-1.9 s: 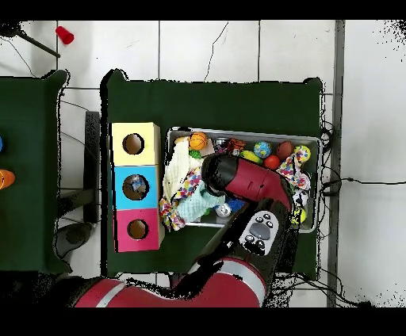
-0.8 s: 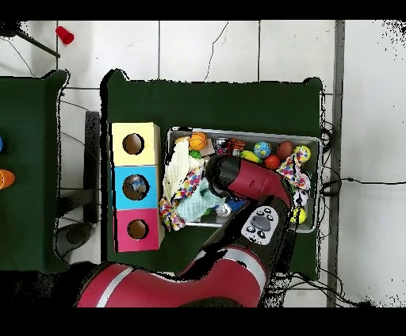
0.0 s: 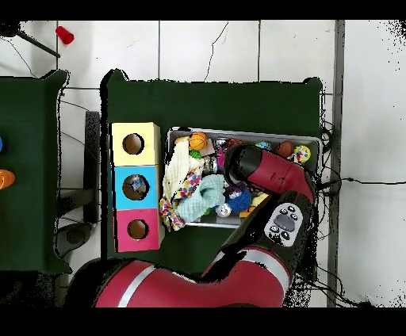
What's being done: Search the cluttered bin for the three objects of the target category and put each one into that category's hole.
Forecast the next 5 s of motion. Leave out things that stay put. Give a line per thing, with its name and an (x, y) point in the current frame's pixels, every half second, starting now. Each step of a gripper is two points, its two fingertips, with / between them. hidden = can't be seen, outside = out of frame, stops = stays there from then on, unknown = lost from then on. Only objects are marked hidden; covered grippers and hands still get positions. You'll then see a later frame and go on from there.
gripper: (255, 174)/(261, 185) (256, 170)/(262, 181) (255, 168)/(260, 179) (253, 158)/(258, 169) (253, 156)/(258, 166) (251, 160)/(256, 171) (245, 162)/(250, 173) (245, 160)/(250, 171) (239, 163)/(245, 174) (233, 172)/(238, 182) (235, 178)/(240, 189)

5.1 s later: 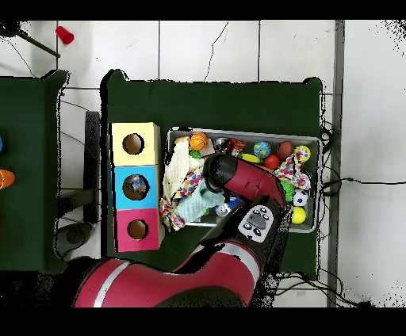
gripper: (234, 179)/(239, 190) (236, 181)/(241, 191) (249, 189)/(255, 200) (259, 191)/(264, 201) (268, 181)/(273, 192) (271, 176)/(276, 187) (265, 172)/(270, 183) (255, 172)/(260, 183) (250, 178)/(255, 189) (249, 182)/(254, 192) (249, 182)/(254, 193)

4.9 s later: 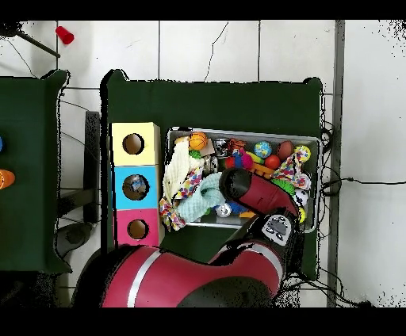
green spiky ball: (282, 191) (282, 191) (282, 191) (283, 191) (284, 191) (285, 190) (286, 190) (289, 189) (291, 189) (289, 189) (283, 190)
gripper: (249, 182)/(254, 192) (250, 183)/(255, 193) (251, 182)/(256, 193) (255, 182)/(260, 193) (263, 186)/(268, 197) (267, 188)/(272, 198) (268, 187)/(273, 197) (272, 184)/(277, 194) (280, 185)/(286, 196) (278, 184)/(283, 195) (268, 180)/(274, 191)

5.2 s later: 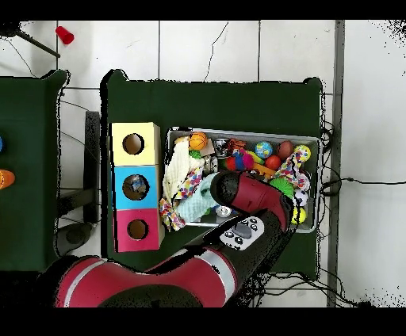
gripper: (267, 180)/(273, 191) (267, 180)/(273, 190) (267, 177)/(272, 188) (265, 173)/(269, 184) (262, 172)/(266, 183) (256, 172)/(260, 183) (247, 180)/(251, 191) (244, 185)/(249, 195) (252, 183)/(257, 193) (266, 186)/(272, 196) (278, 184)/(285, 194)

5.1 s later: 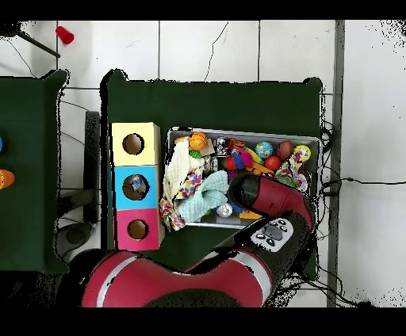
gripper: (280, 184)/(287, 194) (292, 184)/(299, 195) (291, 180)/(296, 191) (286, 173)/(291, 184) (277, 173)/(277, 175) (268, 171)/(269, 173) (244, 176)/(245, 177) (215, 184)/(216, 185) (190, 182)/(191, 184) (170, 182)/(171, 184) (154, 187)/(154, 189)

